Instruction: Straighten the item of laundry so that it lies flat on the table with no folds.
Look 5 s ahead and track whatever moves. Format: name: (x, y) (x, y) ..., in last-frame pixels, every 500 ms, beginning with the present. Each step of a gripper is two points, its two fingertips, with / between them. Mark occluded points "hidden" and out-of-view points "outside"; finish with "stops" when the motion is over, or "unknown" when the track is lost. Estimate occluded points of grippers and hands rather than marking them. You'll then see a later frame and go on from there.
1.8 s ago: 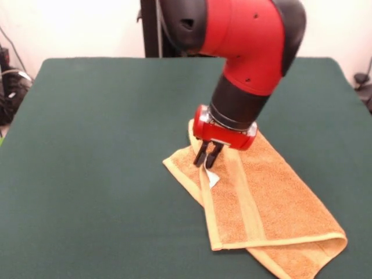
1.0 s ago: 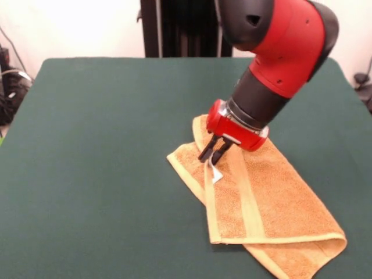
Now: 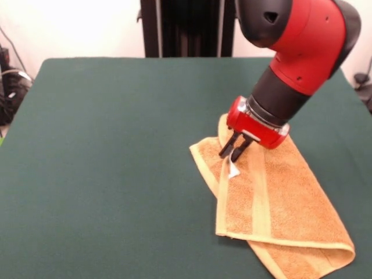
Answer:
orange towel: (274, 198) (276, 198) (281, 193) (283, 190) (283, 189) (282, 189) (282, 189) (282, 189) (283, 189) (284, 189) (288, 189)
gripper: (225, 162)/(225, 162) (229, 161)/(229, 161) (241, 153)/(241, 153) (253, 145)/(253, 145) (254, 147)/(243, 139) (246, 144)/(246, 144) (246, 145)/(231, 134) (246, 145)/(234, 136) (244, 145)/(244, 145) (246, 145)/(246, 145) (258, 145)/(258, 145)

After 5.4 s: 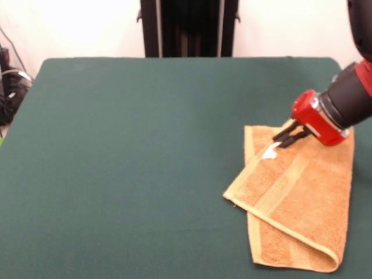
orange towel: (296, 191) (306, 196) (309, 192) (310, 181) (283, 160) (269, 142) (275, 142) (247, 134) (154, 120) (71, 116) (78, 129)
gripper: (271, 146)/(271, 146) (294, 153)/(294, 153) (310, 150)/(310, 150) (325, 116)/(325, 116) (286, 67)/(286, 67) (273, 22)/(273, 22) (302, 43)/(302, 43) (265, 37)/(265, 37) (105, 2)/(105, 2) outside outside

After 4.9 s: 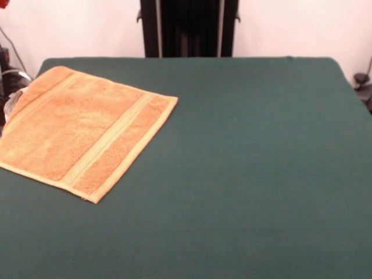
gripper: outside (17, 53)/outside (49, 58)/(24, 52) (69, 78)/(54, 75) (41, 82)/(41, 82) (57, 36)/(57, 36) (74, 20)/(74, 20) (89, 49)/(89, 49) (80, 83)/(80, 83) (70, 105)/(70, 105) (76, 115)/(76, 115)

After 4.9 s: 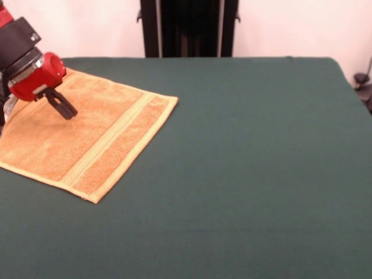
orange towel: (78, 129) (78, 129) (78, 129) (78, 129) (79, 129) (79, 129) (80, 130) (80, 130) (81, 132) (89, 143) (102, 156)
gripper: (72, 115)/(72, 115) (82, 109)/(82, 109) (88, 111)/(88, 111) (109, 121)/(109, 121) (131, 121)/(131, 121) (138, 126)/(138, 126) (138, 127)/(138, 127) (137, 127)/(137, 127) (138, 128)/(138, 128) (149, 139)/(149, 139) (169, 161)/(169, 161)

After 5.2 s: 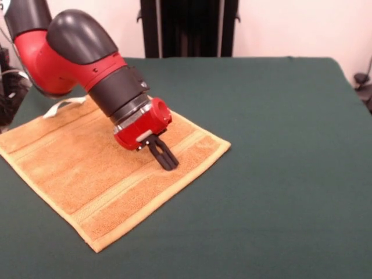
orange towel: (107, 162) (110, 164) (113, 168) (115, 171) (117, 172) (120, 174) (119, 172) (107, 165) (90, 161) stops
gripper: (174, 167)/(174, 167) (178, 172)/(178, 172) (182, 177)/(182, 177) (185, 181)/(185, 181) (187, 184)/(187, 184) (191, 187)/(191, 187) (191, 185)/(191, 185) (159, 162)/(159, 162) (109, 142)/(109, 142) (79, 132)/(79, 132) (72, 122)/(72, 122)

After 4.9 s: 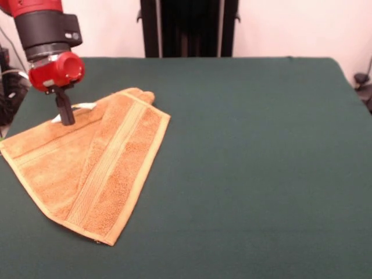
orange towel: (89, 161) (89, 161) (89, 161) (89, 161) (89, 161) (90, 162) (90, 162) (92, 163) (96, 164) (100, 166) (101, 167)
gripper: (69, 125)/(69, 125) (99, 115)/(99, 115) (119, 109)/(119, 109) (134, 125)/(134, 125) (145, 143)/(145, 143) (145, 144)/(145, 144) (144, 143)/(144, 143) (147, 145)/(147, 145) (161, 149)/(161, 149) (176, 156)/(176, 156) (180, 160)/(180, 160)

